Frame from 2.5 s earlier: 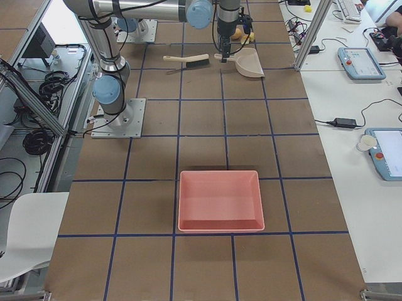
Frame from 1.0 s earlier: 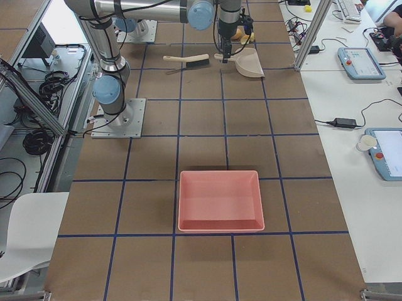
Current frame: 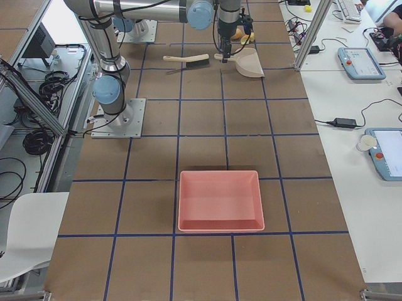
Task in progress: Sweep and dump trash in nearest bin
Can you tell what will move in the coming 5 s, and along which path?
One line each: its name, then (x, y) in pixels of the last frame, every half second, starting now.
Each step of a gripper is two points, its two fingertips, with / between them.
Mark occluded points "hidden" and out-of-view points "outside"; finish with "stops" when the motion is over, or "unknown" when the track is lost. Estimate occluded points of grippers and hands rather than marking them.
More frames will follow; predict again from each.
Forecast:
beige dustpan: (246, 62) (246, 62) (246, 62) (246, 62) (245, 62) (245, 62) (245, 63) (246, 60) (246, 54) (246, 41) (246, 28)
robot's left gripper: (217, 7)/(215, 14) (220, 30)/(218, 37) (223, 46)/(222, 54) (221, 54)/(221, 62) (221, 57)/(220, 61) (222, 54)/(222, 57) (222, 51)/(222, 54) (225, 47)/(224, 50) (227, 40)/(226, 43) (227, 30)/(226, 33) (228, 12)/(227, 15)

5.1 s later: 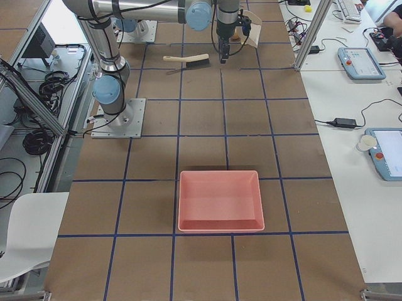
beige dustpan: (246, 27) (243, 18) (239, 9) (236, 8) (232, 12) (229, 17) (230, 19) (231, 20) stops
robot's left gripper: (228, 10)/(227, 13) outside outside outside outside outside (223, 1)/(219, 2) (224, 4)/(220, 5) (223, 5)/(219, 6) stops
robot's right gripper: (221, 50)/(223, 63) (221, 49)/(223, 62) (221, 50)/(223, 63) (211, 48)/(212, 61) (186, 39)/(191, 50) (172, 50)/(177, 59) (171, 54)/(177, 63) (169, 55)/(174, 64) (170, 57)/(175, 64) (173, 60)/(174, 62) (184, 57)/(185, 60)

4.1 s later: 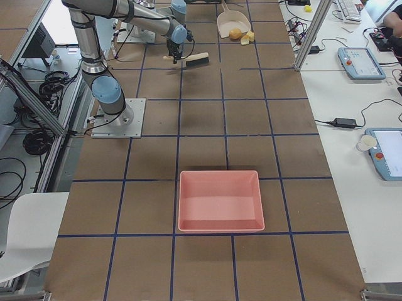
beige hand brush with black bristles: (189, 60) (191, 57) (194, 54) (215, 60) (225, 56) (231, 48) (234, 46) (236, 43) (236, 38) (231, 30) (226, 22)
round orange-brown food piece: (235, 34) (235, 34) (235, 34) (235, 34) (235, 34) (235, 34) (235, 34) (235, 34) (234, 33) (231, 29) (228, 26)
pale yellow scrap: (245, 40) (245, 40) (245, 40) (245, 40) (245, 40) (245, 40) (245, 39) (245, 38) (244, 36) (240, 32) (237, 28)
robot's right gripper: (170, 58)/(174, 64) (174, 59)/(176, 62) (187, 57)/(188, 60) (198, 58)/(198, 61) (212, 47)/(210, 49) (214, 44)/(214, 46) (215, 42)/(215, 44) (217, 42)/(218, 44) (220, 39)/(221, 41) (216, 35)/(217, 37) (207, 29)/(209, 31)

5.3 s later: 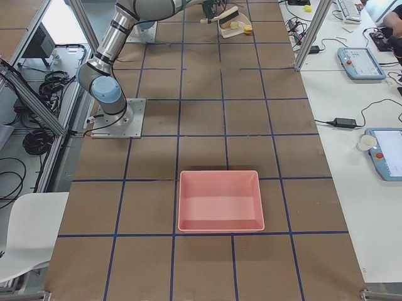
beige hand brush with black bristles: (223, 16) (233, 17) (248, 29) (244, 29) (235, 25) (234, 21) (234, 17) (221, 34) (209, 50) (205, 52) (201, 55)
beige dustpan: (233, 21) (233, 21) (233, 21) (234, 21) (234, 21) (235, 21) (236, 21) (235, 11) (233, 1) hidden hidden
round orange-brown food piece: (225, 24) (225, 24) (225, 24) (225, 24) (226, 23) (226, 24) (226, 24) (226, 12) (226, 1) hidden hidden
robot's left gripper: (222, 8)/(218, 8) (221, 7)/(218, 8) (221, 7)/(218, 8) (221, 7)/(218, 8) (221, 7)/(218, 8) (221, 7)/(218, 8) (223, 8)/(219, 9) (223, 2)/(220, 3) outside outside outside
robot's right gripper: (207, 23)/(209, 25) (223, 24)/(224, 26) (234, 37)/(236, 39) (230, 35)/(232, 37) (220, 31)/(222, 34) (215, 23)/(217, 25) (218, 23)/(220, 25) (212, 30)/(213, 32) (190, 48)/(191, 50) (183, 52)/(184, 54) (181, 52)/(181, 55)

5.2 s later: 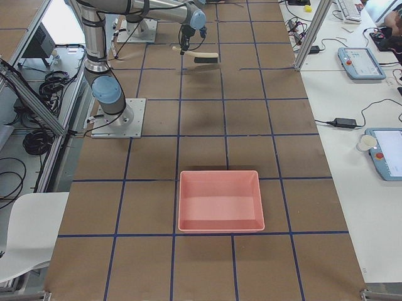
beige hand brush with black bristles: (199, 56) (204, 58) (205, 60) stops
beige dustpan: hidden hidden hidden hidden hidden hidden hidden (247, 8) (250, 16) (255, 28) (260, 41)
robot's left gripper: outside outside outside outside outside outside outside outside outside (237, 15)/(235, 18) (238, 25)/(236, 28)
robot's right gripper: (183, 53)/(183, 55) (186, 54)/(186, 57) (187, 56)/(187, 59) (187, 58)/(187, 61) (189, 55)/(190, 64) (204, 47)/(205, 57) (211, 42)/(214, 55) (212, 44)/(216, 56) (211, 43)/(215, 55) stops

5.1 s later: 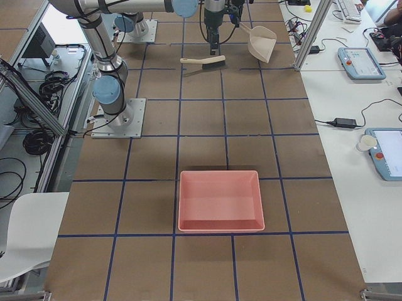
beige dustpan: (260, 42) (256, 49) (254, 53) (253, 56) (252, 59) (251, 62) stops
robot's left gripper: (238, 26)/(236, 28) (235, 34)/(234, 37) (231, 40)/(231, 43) (230, 43)/(230, 46) (230, 49)/(229, 52) (227, 45)/(226, 53) (225, 22)/(224, 30) outside/(219, 5) outside stops

